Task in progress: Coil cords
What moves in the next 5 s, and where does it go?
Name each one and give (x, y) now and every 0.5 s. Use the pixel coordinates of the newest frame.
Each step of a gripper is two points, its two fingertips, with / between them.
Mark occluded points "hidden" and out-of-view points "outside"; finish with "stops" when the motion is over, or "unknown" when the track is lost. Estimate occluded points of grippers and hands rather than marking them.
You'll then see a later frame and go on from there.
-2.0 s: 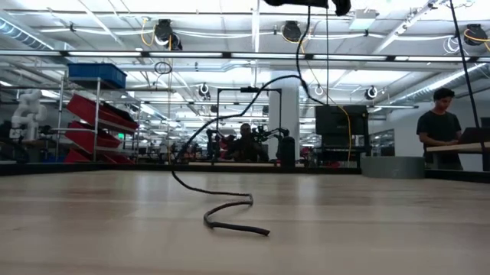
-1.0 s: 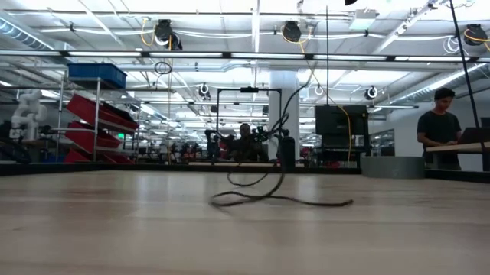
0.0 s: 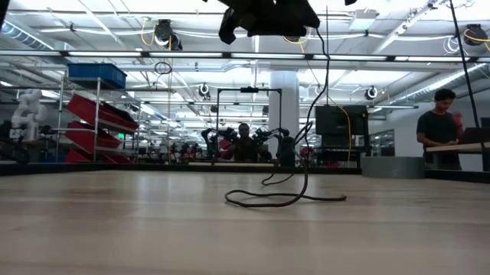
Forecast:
black cord: (299, 144) (299, 144) (299, 143) (299, 145) (302, 148) (286, 148) (270, 147) (274, 147) (355, 149) (384, 170) (382, 173)
robot's left gripper: (308, 29)/(318, 23) (310, 28)/(320, 22) (308, 28)/(319, 20) (307, 40)/(316, 35) (314, 53)/(315, 53) (291, 83)/(291, 83) (247, 81)/(247, 81) (215, 91)/(215, 91) (224, 77)/(230, 79) (265, 8)/(275, 3) outside

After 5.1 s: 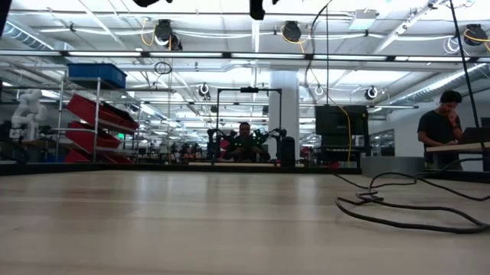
robot's left gripper: outside outside (336, 7)/outside (331, 27)/(344, 12) (336, 23)/(348, 4) (339, 26)/(349, 8) (351, 13)/outside (350, 18)/outside (348, 26)/(355, 6) (350, 23)/outside (333, 38)/(337, 16)

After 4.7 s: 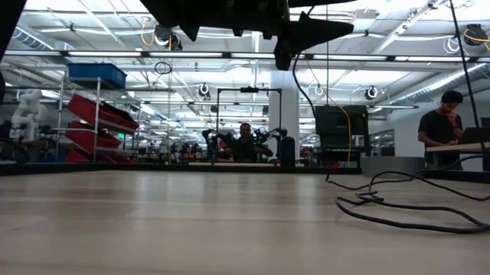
black cord: (375, 171) (374, 171) (374, 171) (374, 171) (374, 171) (374, 171) (374, 171) (373, 171) (353, 166) (313, 157) (231, 145)
robot's left gripper: (348, 29)/(352, 3) (329, 38)/(333, 16) (329, 34)/(331, 13) (331, 10)/outside (334, 10)/outside (333, 38)/(338, 22) (330, 16)/outside (328, 20)/(331, 11) (287, 39)/(287, 39) (229, 15)/(229, 15) outside

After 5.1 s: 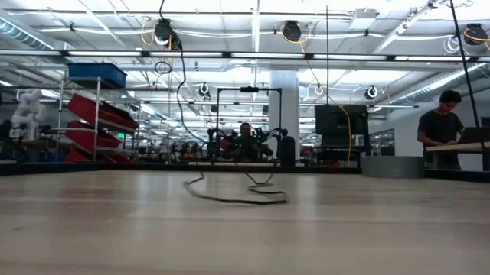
black cord: (212, 142) (208, 139) (212, 136) (227, 145) (243, 152) (251, 155) (256, 155) (261, 155) (262, 155) (255, 155) (245, 154)
robot's left gripper: outside (226, 19)/(226, 19) (219, 42)/(220, 38) outside outside outside outside outside outside (341, 1)/(342, 0) (321, 2)/(321, 2)

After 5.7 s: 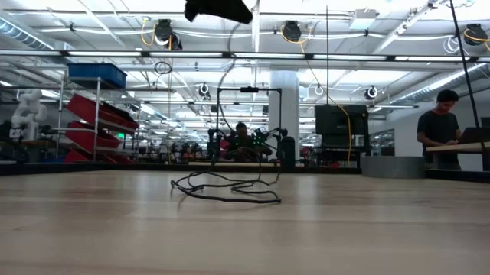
black cord: (230, 153) (221, 149) (223, 149) (231, 150) (238, 151) (241, 152) (239, 153) (240, 151) stops
robot's left gripper: (254, 16)/(254, 16) outside outside outside outside outside outside outside outside outside outside
robot's right gripper: outside outside (296, 8)/(296, 8) (280, 26)/(280, 26) (274, 23)/(274, 23) (274, 23)/(274, 23) (274, 15)/(274, 15) outside outside outside outside

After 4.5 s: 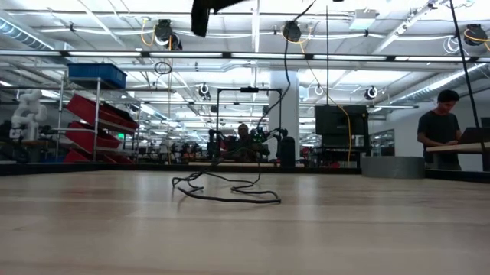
black cord: (243, 150) (243, 150) (244, 150) (245, 150) (246, 150) (246, 150) (243, 150) (238, 150) (231, 149) (218, 144) (208, 140)
robot's left gripper: outside outside outside outside outside (336, 2)/outside (335, 10)/(340, 0) (310, 22)/(310, 21) (290, 43)/(290, 43) (252, 26)/(252, 26) (228, 16)/(228, 16)

